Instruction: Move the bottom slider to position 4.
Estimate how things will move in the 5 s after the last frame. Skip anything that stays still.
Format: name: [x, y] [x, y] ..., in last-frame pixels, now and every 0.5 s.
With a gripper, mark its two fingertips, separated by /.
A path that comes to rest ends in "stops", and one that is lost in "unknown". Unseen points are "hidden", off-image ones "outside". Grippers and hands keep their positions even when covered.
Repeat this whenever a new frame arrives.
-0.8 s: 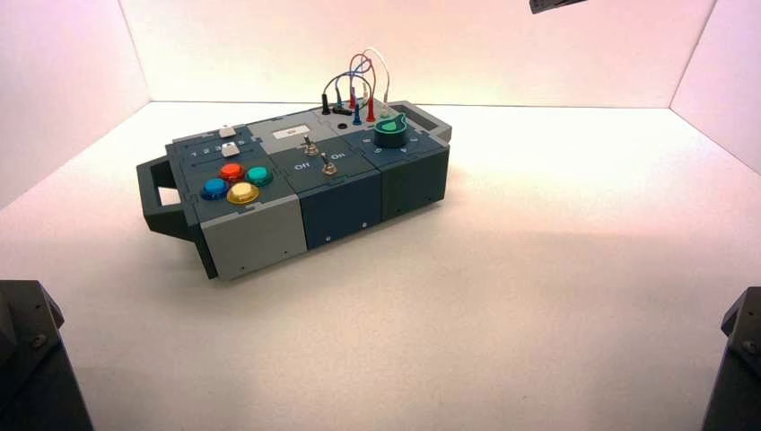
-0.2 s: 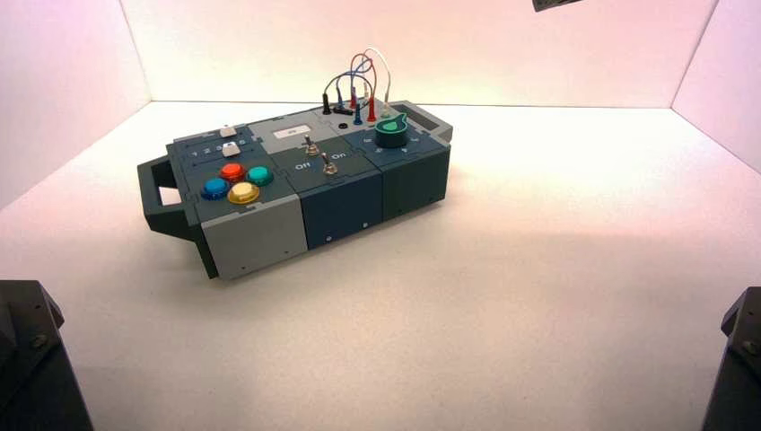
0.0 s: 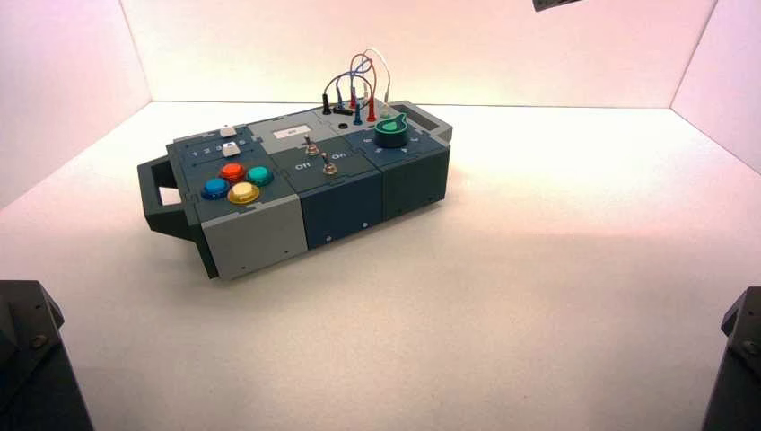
robot's left gripper: outside [169, 44]/[169, 44] [206, 66]/[206, 66] [218, 88]/[218, 88] [209, 105]/[209, 105] [194, 125]/[194, 125] [189, 150]/[189, 150] [191, 146]/[191, 146] [199, 146]/[199, 146] [205, 142]/[205, 142] [207, 143]/[207, 143]

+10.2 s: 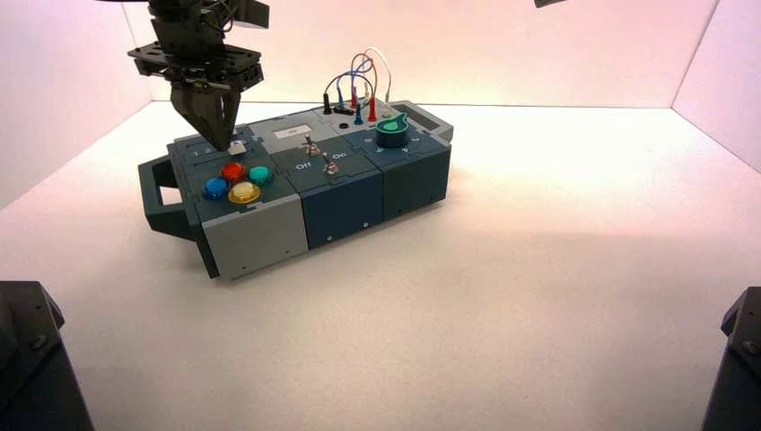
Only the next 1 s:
robot's left gripper: [217, 142]/[217, 142] [203, 137]/[203, 137] [185, 37]/[185, 37]

